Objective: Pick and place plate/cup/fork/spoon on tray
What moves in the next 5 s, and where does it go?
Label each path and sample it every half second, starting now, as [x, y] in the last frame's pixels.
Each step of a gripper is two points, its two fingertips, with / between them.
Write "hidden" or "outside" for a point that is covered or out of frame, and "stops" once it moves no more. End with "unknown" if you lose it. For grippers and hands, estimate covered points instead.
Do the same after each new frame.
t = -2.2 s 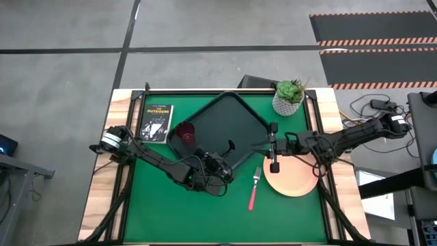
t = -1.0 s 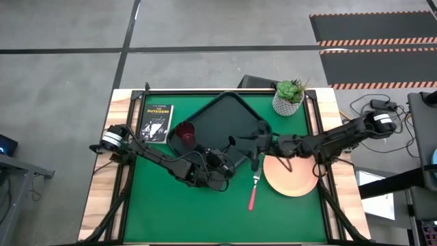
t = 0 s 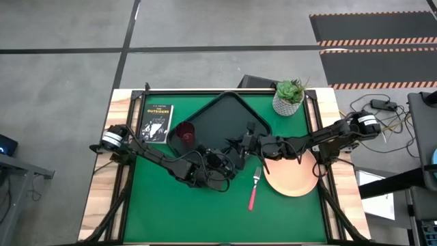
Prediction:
spoon with blue handle: [226, 150] [226, 150] [229, 151] [238, 158] [243, 162] [246, 161] [244, 158] [237, 152] [229, 143] [228, 141] [227, 139]
left gripper: [221, 153]/[223, 154] [221, 153]/[223, 154] [224, 153]/[226, 155] [232, 161]/[234, 163] [243, 167]/[244, 169] [248, 166]/[249, 168] [247, 161]/[249, 163] [238, 153]/[240, 155] [228, 145]/[231, 147] [227, 142]/[230, 144] [226, 140]/[229, 142]
right gripper: [225, 139]/[224, 148] [226, 140]/[225, 144] [233, 143]/[233, 145] [244, 150]/[245, 152] [248, 154]/[249, 156] [248, 155]/[249, 158] [247, 150]/[248, 157] [254, 138]/[256, 150] [266, 129]/[268, 142] stops

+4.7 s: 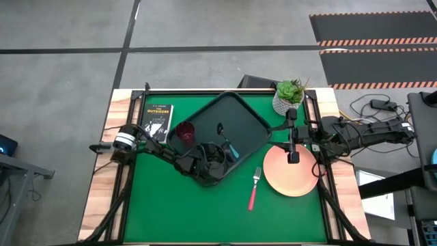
left gripper: [227, 141]/[229, 143] [226, 140]/[229, 142] [225, 140]/[228, 142] [225, 139]/[228, 141] [225, 139]/[228, 141] [225, 139]/[229, 141] [223, 140]/[230, 143] [219, 143]/[231, 145] [216, 145]/[230, 148] [216, 146]/[231, 150] [229, 154]/[238, 160]

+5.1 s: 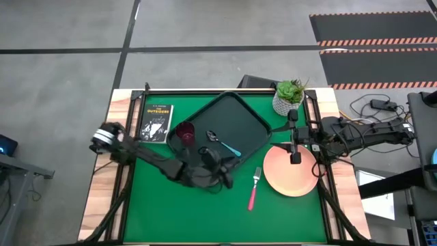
left gripper: [233, 156]/[240, 162] [204, 169]/[203, 179] [195, 162]/[194, 171] [187, 156]/[188, 164] stops
right gripper: [270, 131]/[270, 143] [264, 135]/[265, 145] [251, 141]/[252, 147] [239, 145]/[239, 149] [227, 140]/[227, 147] [223, 139]/[222, 146] [223, 141]/[221, 144] [223, 138]/[221, 142] [223, 136]/[222, 139] [222, 136]/[220, 138] [218, 138]/[216, 141]

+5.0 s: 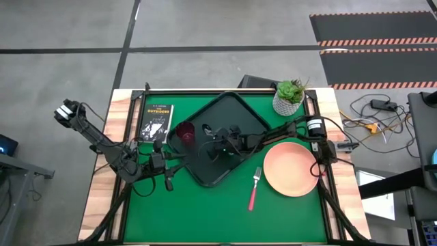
spoon with blue handle: [218, 139] [216, 146] [216, 147] [215, 149] stops
round peach plate: [291, 169] [291, 169] [291, 169] [291, 169] [291, 169] [291, 169] [291, 169] [290, 167] [290, 166] [288, 167] [276, 158]
right gripper: [218, 138]/[216, 141] [216, 144]/[215, 147] [216, 146]/[214, 149] [215, 148]/[213, 151] [219, 150]/[216, 155] [240, 161]/[235, 166] [261, 173]/[254, 177] [269, 177]/[264, 181] [270, 178]/[267, 181] [273, 180]/[270, 183] [271, 176]/[269, 179]

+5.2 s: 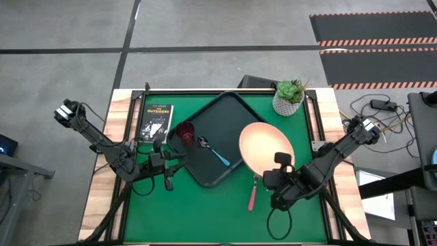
round peach plate: [267, 150] [246, 142] [232, 134] [229, 133] [228, 132] [228, 132] [228, 133] [228, 133] [228, 133] [229, 131] [229, 129]
right gripper: [268, 172]/[266, 176] [250, 164]/[248, 168] [233, 156]/[232, 159] [225, 153]/[223, 156] [222, 152]/[220, 155] [222, 152]/[220, 155] [222, 151]/[219, 156] [220, 150]/[216, 158] [210, 160]/[210, 168] [208, 157]/[208, 164] [209, 151]/[208, 156]

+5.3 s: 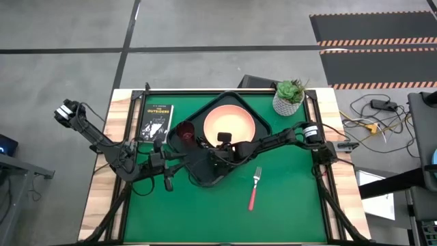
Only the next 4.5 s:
right gripper: [209, 147]/[208, 152] [212, 154]/[211, 159] [216, 161]/[215, 166] [215, 171]/[215, 175] [214, 178]/[214, 182] [214, 178]/[214, 182] [214, 178]/[214, 182] [212, 173]/[212, 177] [204, 161]/[204, 165] [206, 157]/[206, 160]

